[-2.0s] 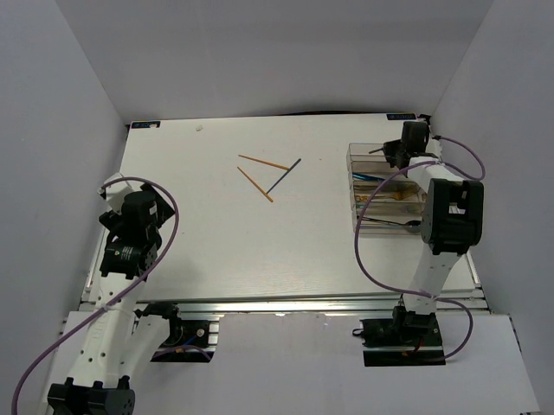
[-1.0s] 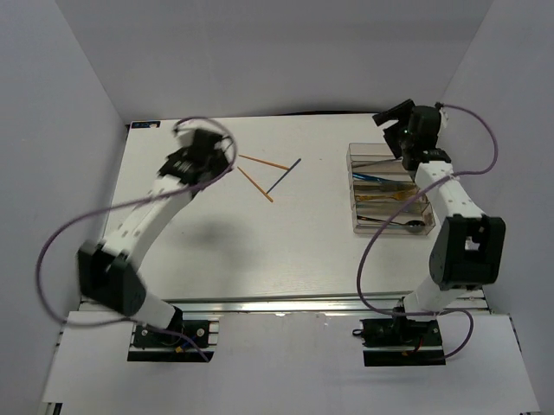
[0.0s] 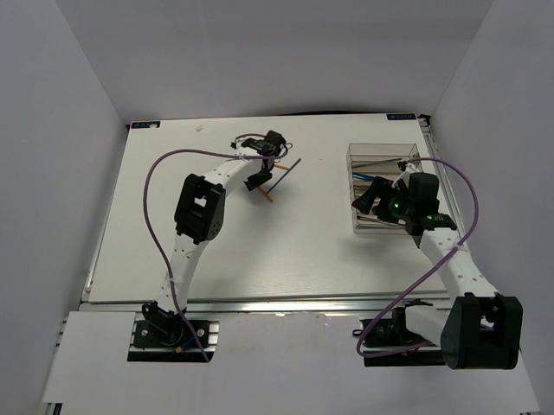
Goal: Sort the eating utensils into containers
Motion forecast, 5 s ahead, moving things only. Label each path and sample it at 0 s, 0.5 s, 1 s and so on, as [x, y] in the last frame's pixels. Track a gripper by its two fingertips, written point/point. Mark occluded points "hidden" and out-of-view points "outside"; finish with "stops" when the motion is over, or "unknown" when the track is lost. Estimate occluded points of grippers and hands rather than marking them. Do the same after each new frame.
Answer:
orange chopstick: [255, 184] [247, 196] [253, 212] [262, 215] [288, 202] [336, 175] [378, 146] [377, 152] stops
robot's left gripper: [249, 189]/[258, 183] [249, 197]/[249, 197] [251, 223]/[251, 223] [267, 207]/[267, 207] [270, 212]/[270, 212] [209, 178]/[238, 161] [166, 217]/[197, 200] [170, 231]/[201, 217] [175, 229]/[206, 216] [178, 227]/[209, 215] [233, 175]/[264, 174]
robot's right gripper: [354, 203]/[372, 208] [344, 209]/[361, 213] [300, 227]/[312, 228] [269, 239]/[278, 238] [264, 224]/[264, 224] [307, 196]/[308, 196] [363, 149]/[363, 149] [360, 156]/[360, 157] [367, 151]/[367, 152] [369, 138]/[369, 153] [367, 110]/[377, 132]

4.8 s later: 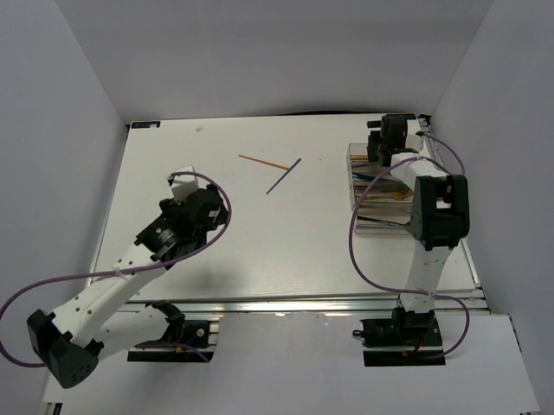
blue chopstick: [284, 176] [284, 176] [284, 176] [284, 176] [288, 180] [296, 194] [297, 208] [305, 211] [330, 189] [370, 156] [382, 150]
robot's left gripper: [189, 217]/[220, 207] [265, 156]/[290, 160] [281, 162]/[294, 166] [284, 168]/[295, 171] [291, 173]/[293, 174] [298, 202]/[300, 202] [302, 194]/[303, 194] [312, 199]/[313, 199] [286, 191]/[313, 192] [237, 175]/[266, 168] [243, 186]/[272, 181]
robot's right gripper: [370, 124]/[370, 146] [363, 147]/[382, 161] [353, 191]/[374, 197] [352, 196]/[373, 201] [354, 196]/[375, 200] [345, 201]/[363, 208] [334, 198]/[346, 210] [309, 183]/[321, 192] [325, 171]/[325, 171] [394, 139]/[394, 140] [400, 143]/[400, 144]

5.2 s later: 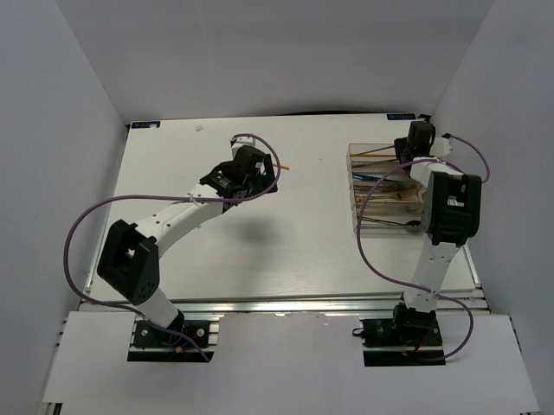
blue chopstick: [381, 150] [378, 161] stops
orange chopstick: [264, 162] [264, 162] [264, 162] [264, 162] [264, 162] [269, 165] [270, 166] [270, 166] [269, 169] [266, 173] hidden
robot's left gripper: [244, 187]/[272, 183] [241, 189]/[270, 183] [245, 163]/[268, 148] [252, 173]/[268, 157] [255, 171]/[271, 158] [261, 175]/[281, 165] [269, 153]/[293, 146] [266, 161]/[288, 156] [263, 172]/[283, 167] [261, 187]/[269, 185] [266, 191]/[266, 191]
robot's right gripper: [399, 142]/[400, 144] [399, 133]/[404, 155] [406, 121]/[420, 143] [372, 178]/[391, 194] [363, 190]/[382, 202] [359, 201]/[378, 209] [358, 205]/[377, 214] [358, 212]/[376, 221] [359, 211]/[378, 220] [360, 210]/[378, 220] [353, 210]/[371, 218]

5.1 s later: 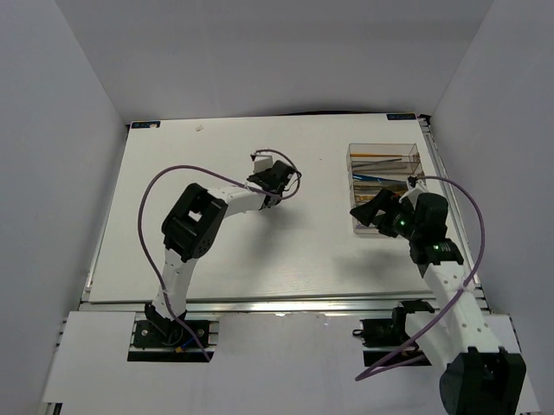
orange chopstick: hidden [276, 207] [293, 202] [263, 198] [255, 195] hidden [256, 195] [251, 196] [257, 211] [274, 227] [286, 229]
robot's left gripper: [265, 192]/[265, 192] [276, 219]/[276, 219] [290, 216]/[290, 216] [294, 215]/[297, 215] [244, 199]/[272, 189] [260, 199]/[280, 183] [256, 202]/[271, 189] [256, 203]/[257, 202] [262, 223]/[264, 222] [277, 237]/[279, 237] [285, 238]/[287, 238]
robot's right gripper: [352, 210]/[370, 218] [320, 200]/[334, 206] [294, 200]/[309, 208] [295, 199]/[295, 199] [301, 186]/[321, 193] [347, 190]/[370, 200] [351, 194]/[376, 202] [353, 192]/[377, 201] [322, 207]/[338, 213] [300, 212]/[315, 221] [287, 224]/[302, 233]

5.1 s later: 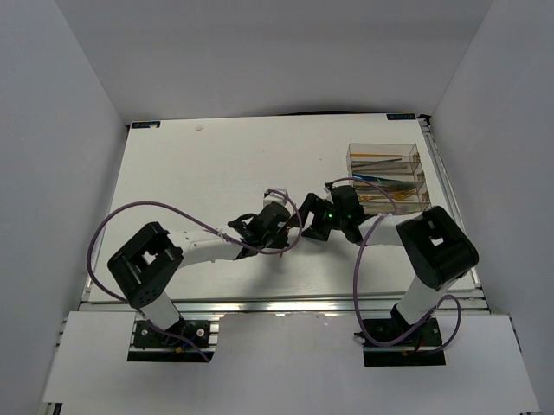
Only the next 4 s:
orange chopstick: [288, 229] [304, 213] [367, 157] [396, 144] [384, 144] [379, 157] stops
robot's left gripper: [286, 238]/[288, 238] [272, 229]/[299, 230] [211, 217]/[244, 216] [204, 222]/[237, 223] [205, 222]/[238, 223] [202, 220]/[235, 221] [176, 211]/[209, 201] [117, 200]/[150, 178] [112, 216]/[146, 195]
robot's right gripper: [286, 223]/[301, 232] [291, 217]/[291, 217] [380, 140]/[380, 141] [400, 145]/[400, 145] [386, 135]/[387, 140] [390, 130]/[394, 142] [386, 124]/[411, 136] [407, 179]/[442, 183] [394, 212]/[427, 211]

